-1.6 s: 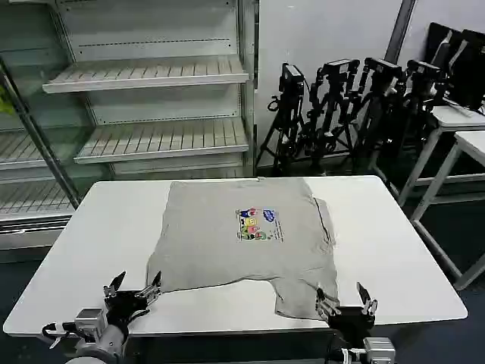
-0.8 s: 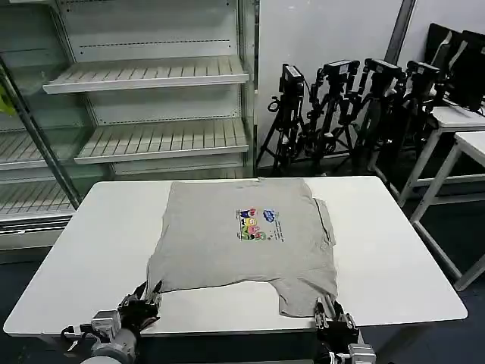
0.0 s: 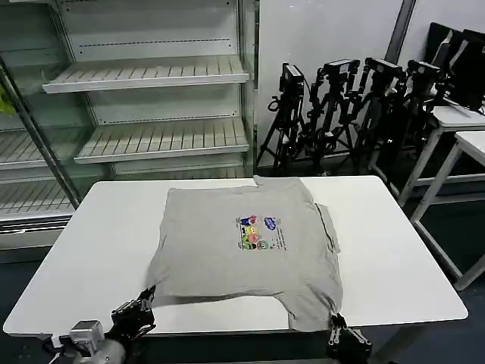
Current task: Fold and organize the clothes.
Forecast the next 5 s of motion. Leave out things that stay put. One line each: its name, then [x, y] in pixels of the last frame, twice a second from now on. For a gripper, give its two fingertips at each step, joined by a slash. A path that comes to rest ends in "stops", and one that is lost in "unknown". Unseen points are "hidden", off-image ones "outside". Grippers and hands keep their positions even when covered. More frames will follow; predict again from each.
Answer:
grey polo shirt: [249, 246] [250, 239] [251, 234] [248, 232] [247, 232] [247, 231] [247, 232] [246, 236] [251, 252] [254, 265] [254, 265]
robot's left gripper: [152, 284]/[153, 283] [142, 278]/[143, 278] [147, 258]/[148, 258] [155, 244]/[155, 244] [146, 243]/[173, 244] [143, 254]/[171, 254] [159, 265]/[159, 265] [161, 270]/[162, 270] [159, 284]/[160, 283] [129, 285]/[161, 286] [121, 249]/[152, 250]
robot's right gripper: [336, 307]/[336, 307] [351, 284]/[351, 284] [352, 245]/[352, 245] [333, 224]/[333, 224] [306, 228]/[332, 224] [312, 238]/[339, 234] [324, 250]/[324, 250] [325, 256]/[325, 256] [336, 281]/[338, 280] [339, 264]/[371, 262] [326, 218]/[354, 217]

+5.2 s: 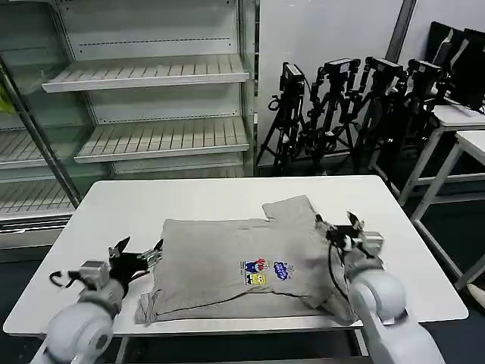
grey polo shirt: [254, 265] [254, 265] [250, 263] [244, 260] [241, 258] [240, 257] [240, 258] [241, 270] [240, 274] stops
robot's left gripper: [131, 236]/[160, 237] [155, 221]/[179, 222] [173, 218]/[174, 218] [174, 219]/[174, 219] [171, 220]/[171, 220] [166, 213]/[166, 213] [160, 212]/[160, 212] [159, 240]/[160, 240] [147, 252]/[173, 260] [135, 247]/[164, 252] [138, 262]/[162, 259]
robot's right gripper: [316, 206]/[342, 205] [304, 194]/[327, 193] [297, 196]/[313, 196] [302, 202]/[302, 202] [298, 198]/[298, 198] [301, 182]/[301, 182] [312, 190]/[312, 190] [318, 223]/[318, 223] [306, 250]/[332, 247] [318, 253]/[346, 250] [318, 265]/[348, 264]

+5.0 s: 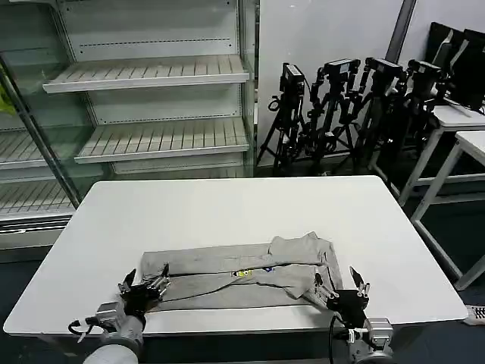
grey polo shirt: [240, 275] [242, 275] [235, 275] [184, 274] [201, 274] [215, 271] [220, 272] stops
robot's left gripper: [138, 262]/[162, 259] [155, 269]/[156, 269] [149, 265]/[150, 264] [98, 249]/[99, 248] [118, 234]/[119, 234] [186, 231]/[187, 231] [228, 241]/[229, 240] [237, 250]/[255, 241] [216, 245]/[236, 240] [170, 246]/[192, 241] [174, 262]/[193, 254]
robot's right gripper: [318, 265]/[348, 264] [321, 269]/[351, 269] [322, 269]/[353, 270] [324, 268]/[355, 269] [323, 271]/[354, 272] [323, 272]/[354, 274] [321, 272]/[351, 274] [320, 273]/[350, 275] [319, 271]/[349, 273] [317, 272]/[347, 274] [321, 272]/[352, 275]

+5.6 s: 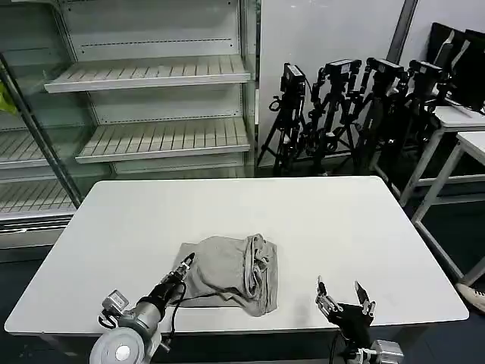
grey polo shirt: [223, 275] [222, 275] [189, 268] [152, 245] [145, 245] [224, 253] [234, 254] stops
robot's left gripper: [186, 256]/[186, 256] [183, 255]/[183, 254] [163, 248]/[163, 248] [79, 214]/[80, 213] [149, 211]/[150, 211] [261, 241]/[270, 245] [274, 222]/[299, 233] [257, 205]/[284, 211] [181, 226]/[211, 226] [144, 242]/[178, 241] [135, 246]/[170, 245]
robot's right gripper: [322, 274]/[353, 277] [324, 274]/[355, 279] [323, 271]/[354, 276] [317, 268]/[347, 272] [319, 268]/[349, 272] [323, 270]/[353, 275] [322, 268]/[353, 272] [322, 259]/[354, 260] [316, 249]/[349, 247] stops

